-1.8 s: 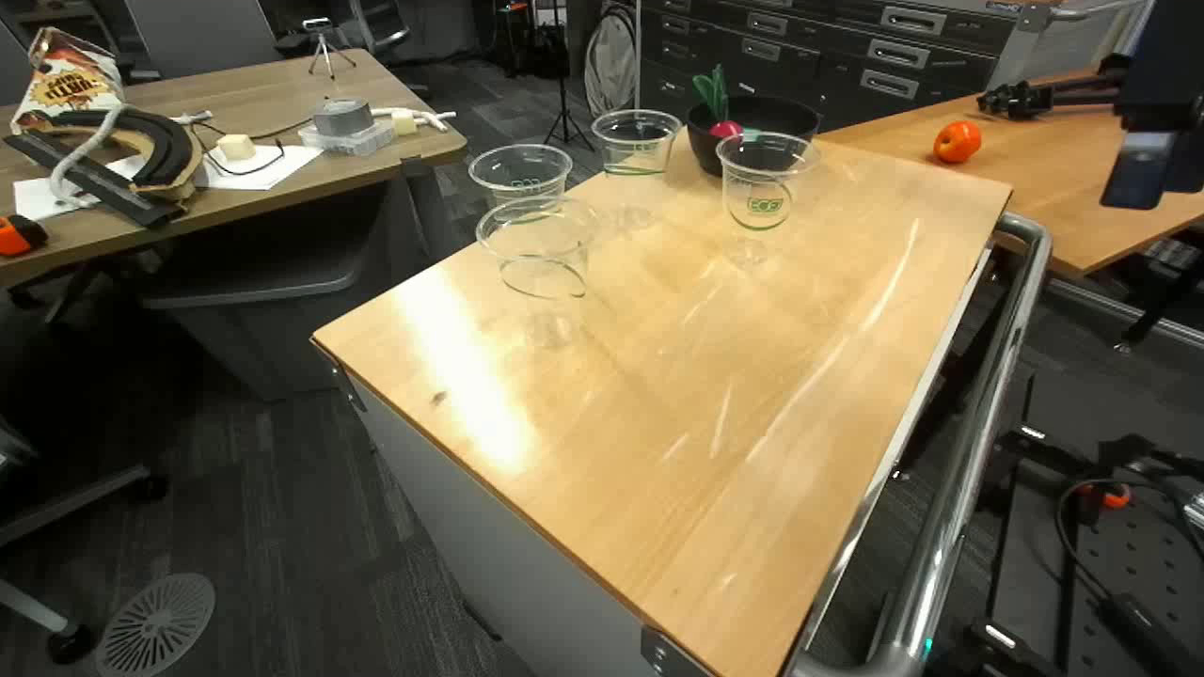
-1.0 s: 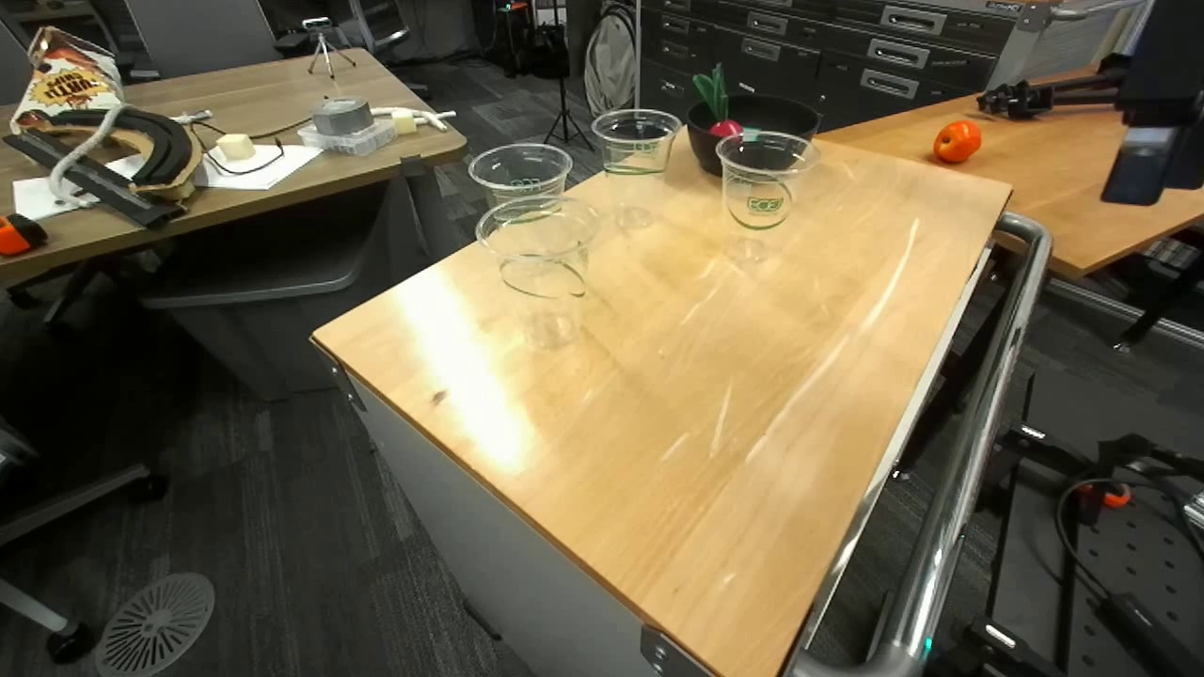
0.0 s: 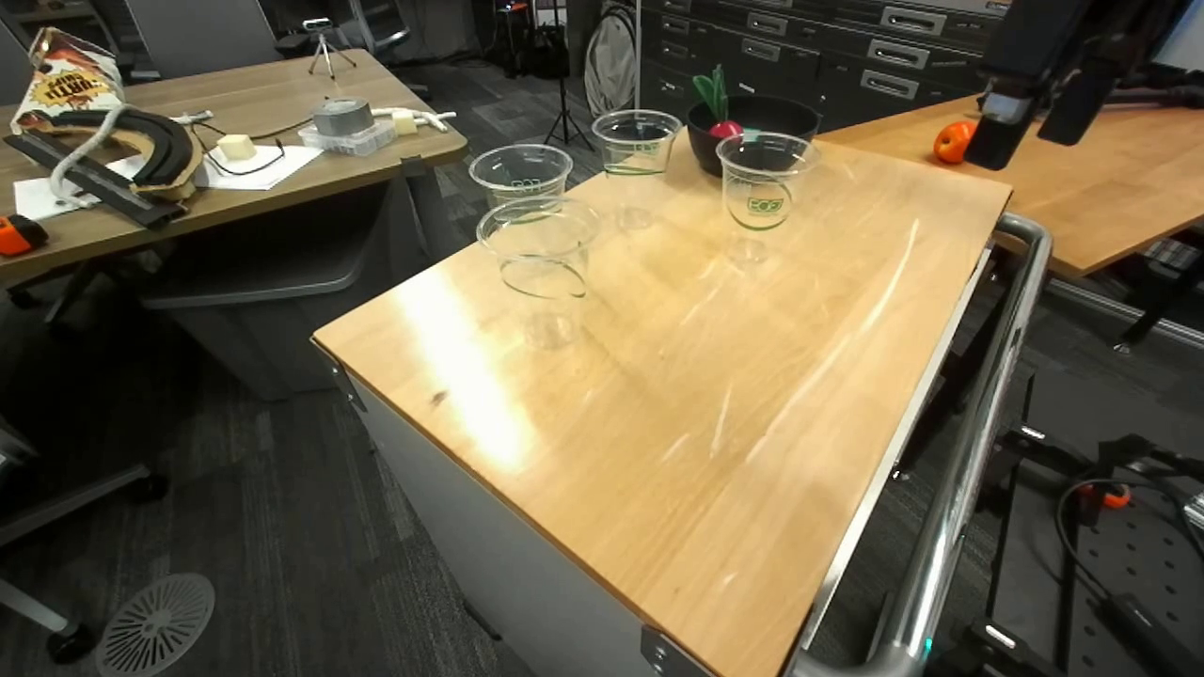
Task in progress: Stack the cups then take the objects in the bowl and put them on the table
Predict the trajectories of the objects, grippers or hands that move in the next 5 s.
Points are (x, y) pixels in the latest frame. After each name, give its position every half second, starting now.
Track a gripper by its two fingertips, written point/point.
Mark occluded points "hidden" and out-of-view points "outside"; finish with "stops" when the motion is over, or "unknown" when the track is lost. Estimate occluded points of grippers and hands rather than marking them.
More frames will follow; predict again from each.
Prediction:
clear plastic cup: (760, 196) (760, 196) (760, 196) (764, 195) (768, 194) (771, 188) (772, 99) (750, 27) (665, 23) (636, 26) (627, 63)
gripper: (1051, 141)/(985, 166) (987, 93)/(910, 110) (926, 48)/(846, 55) (889, 102)/(811, 107) (852, 150)/(796, 156) (822, 161)/(812, 162) (858, 26)/(852, 27) outside outside outside (668, 5)/(663, 5)

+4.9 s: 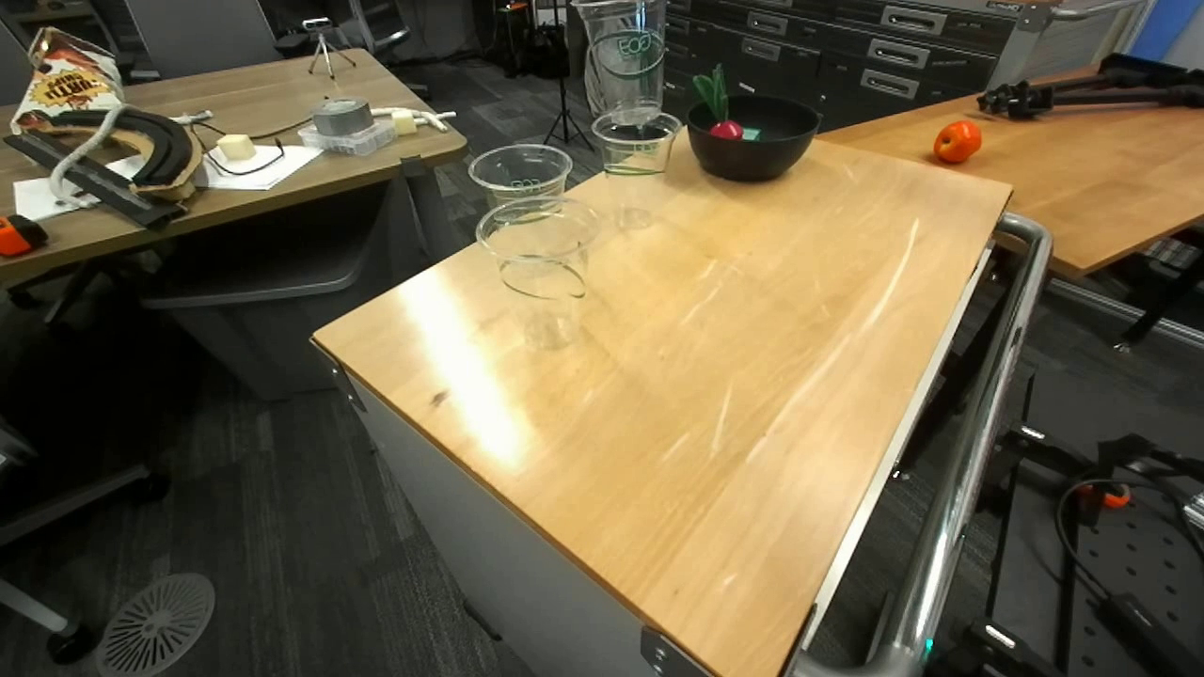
clear plastic cup: (626, 56) (631, 106) (635, 155) stops
clear plastic cup: (527, 205) (527, 205) (527, 205) (527, 205) (527, 205) (527, 205) (527, 205) (526, 185) (525, 152) (535, 121) (586, 94)
gripper: outside (674, 30)/(661, 30) outside outside outside (542, 67)/(467, 84) (566, 108)/(502, 137) (571, 168)/(536, 192) (547, 191)/(543, 194) (565, 84)/(564, 85) (675, 39)/(673, 38)

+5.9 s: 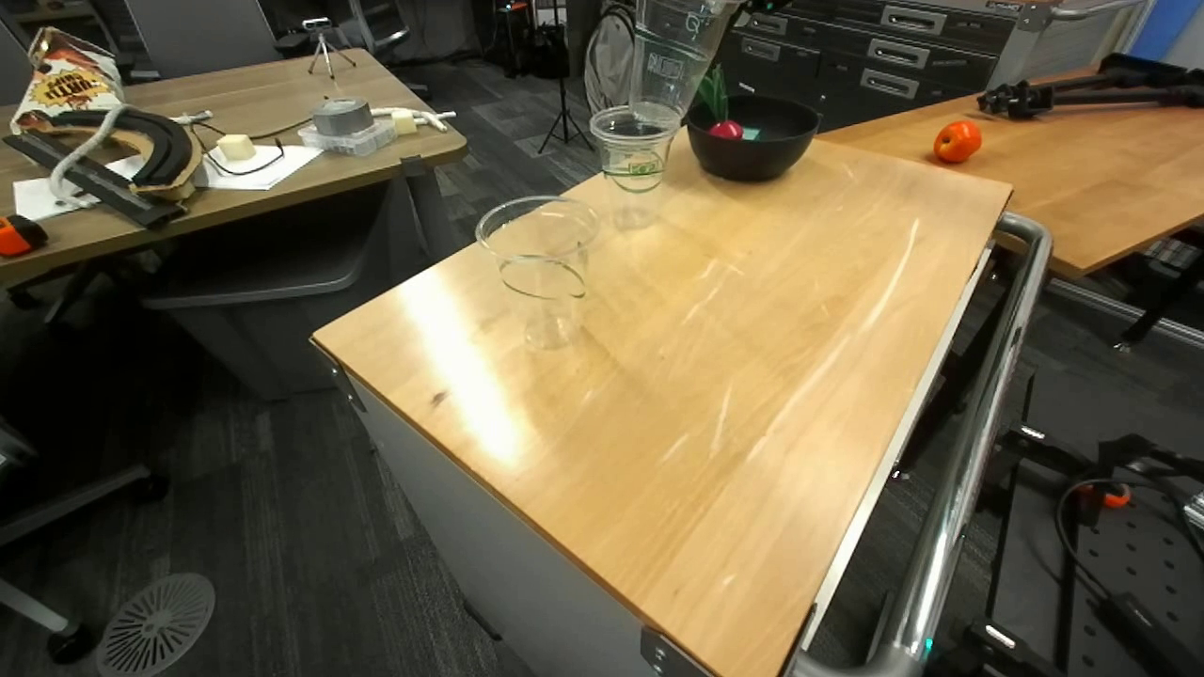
clear plastic cup: (636, 162) (626, 162) (616, 163) (610, 171) (618, 201) (609, 216) (606, 231) (604, 243) (605, 237) stops
clear plastic cup: (636, 167) (627, 168) (618, 169) (615, 176) (624, 205) (615, 217) (611, 233) (609, 245) (610, 239) stops
clear plastic cup: (674, 49) (645, 60) (616, 72) (608, 86) (672, 109) (676, 120) (588, 99) (516, 95) (505, 100) (517, 120) (526, 175)
gripper: (708, 53)/(706, 52) (696, 41)/(694, 40) (616, 66)/(614, 66) (636, 39)/(634, 38) (717, 115)/(715, 114) (730, 100)/(727, 100) (620, 5)/(618, 4) (553, 92)/(550, 92) (548, 74)/(545, 75) (556, 98)/(554, 98) (566, 135)/(550, 138)

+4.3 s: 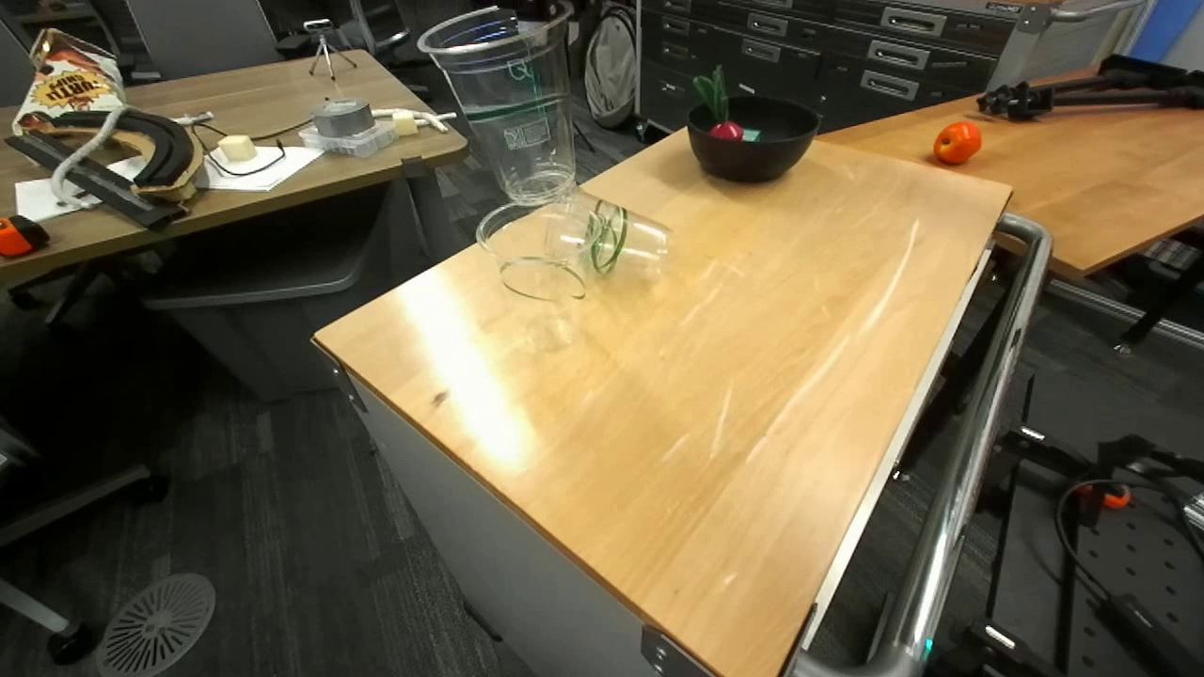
clear plastic cup: (606, 233) (606, 233) (606, 232) (606, 232) (605, 238) (604, 241) (604, 241) (604, 241) (592, 233) (570, 217) (548, 202)
clear plastic cup: (611, 235) (611, 234) (611, 234) (611, 234) (610, 239) (609, 243) (609, 243) (609, 243) (598, 235) (576, 221) (553, 207)
clear plastic cup: (514, 102) (523, 157) (532, 212) (540, 263) stops
gripper: (554, 84)/(552, 85) (558, 126)/(555, 127) (575, 136)/(543, 143) (628, 85)/(555, 101) (626, 109)/(542, 132) (629, 149)/(563, 177) (632, 176)/(605, 191) (615, 131)/(543, 166) (609, 180)/(537, 218) (594, 205)/(568, 218) (582, 183)/(576, 186)

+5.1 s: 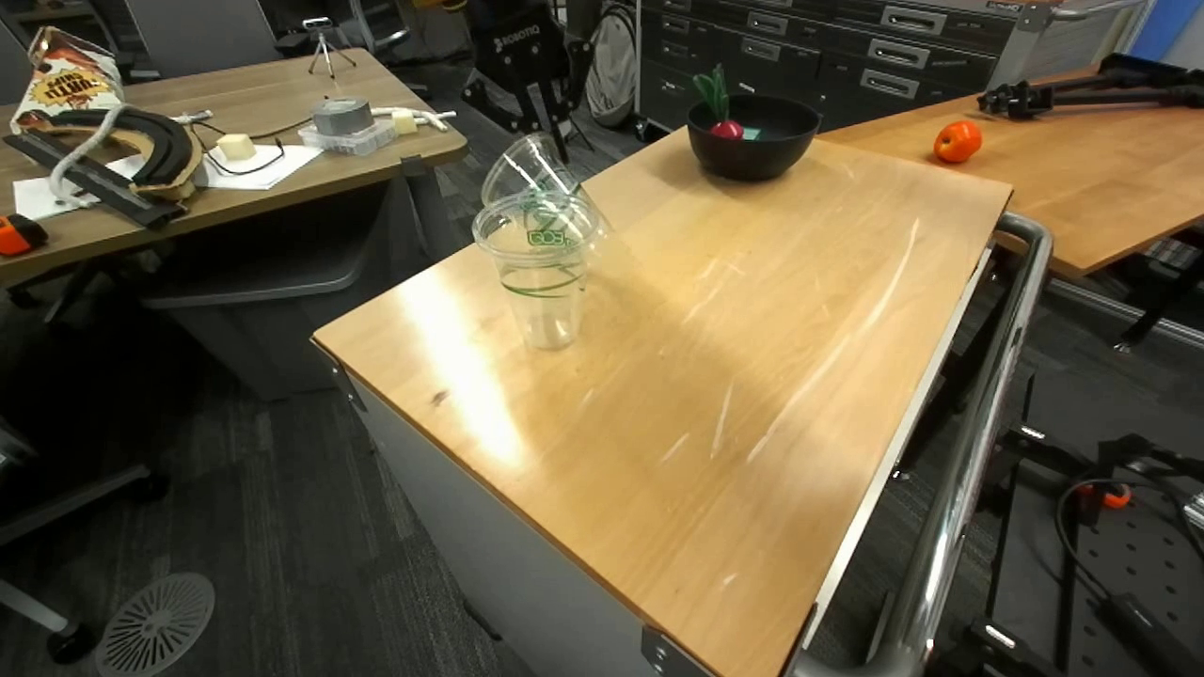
clear plastic cup: (542, 197) hidden hidden hidden hidden (598, 49) (718, 95) (851, 64) (797, 45) (658, 51) (519, 57)
clear plastic cup: (547, 203) hidden hidden hidden hidden (600, 58) (717, 105) (848, 76) (794, 59) (657, 65) (520, 71)
gripper: (567, 165)/(560, 167) (464, 14)/(455, 14) outside outside outside outside (726, 21)/(721, 20) outside outside (607, 94)/(600, 93) outside

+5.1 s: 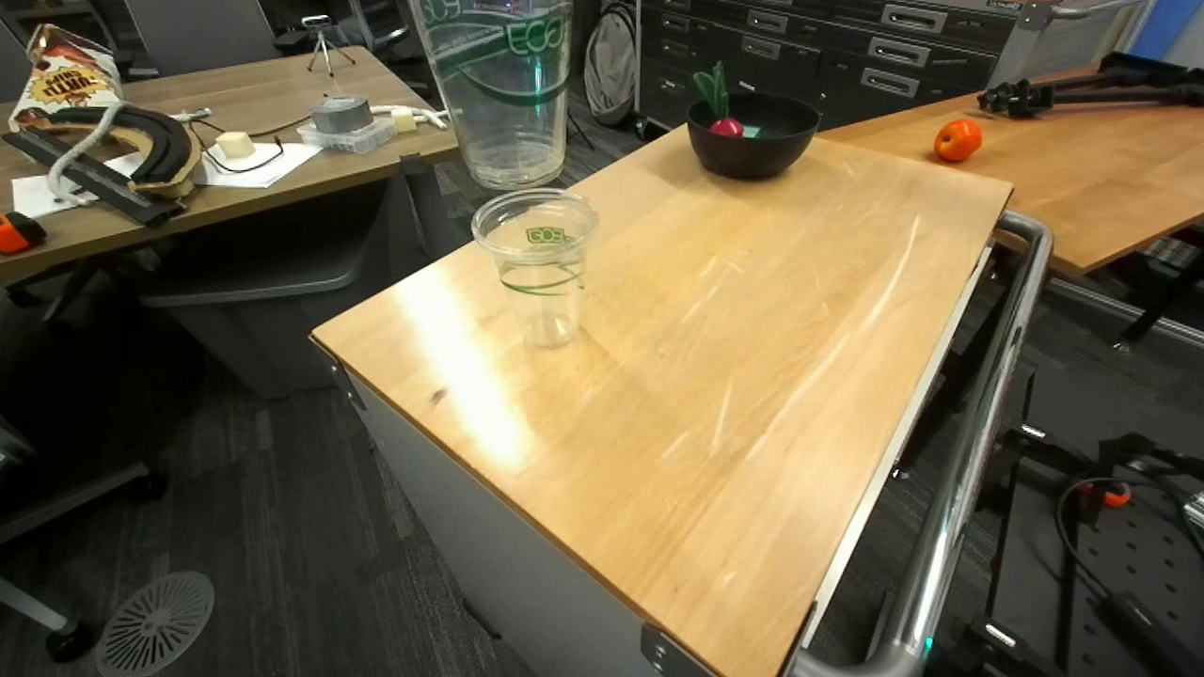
clear plastic cup: (500, 58) (507, 92) (506, 153) (542, 248) stops
clear plastic cup: (502, 71) (509, 103) (507, 163) (542, 256) stops
gripper: outside (540, 33)/(531, 29) (531, 86)/(523, 83) (565, 97)/(519, 84) (626, 69)/(535, 39) (647, 73)/(567, 68) outside outside/(696, 0) (775, 54)/(706, 64) (743, 90)/(697, 95) (726, 106)/(719, 106)

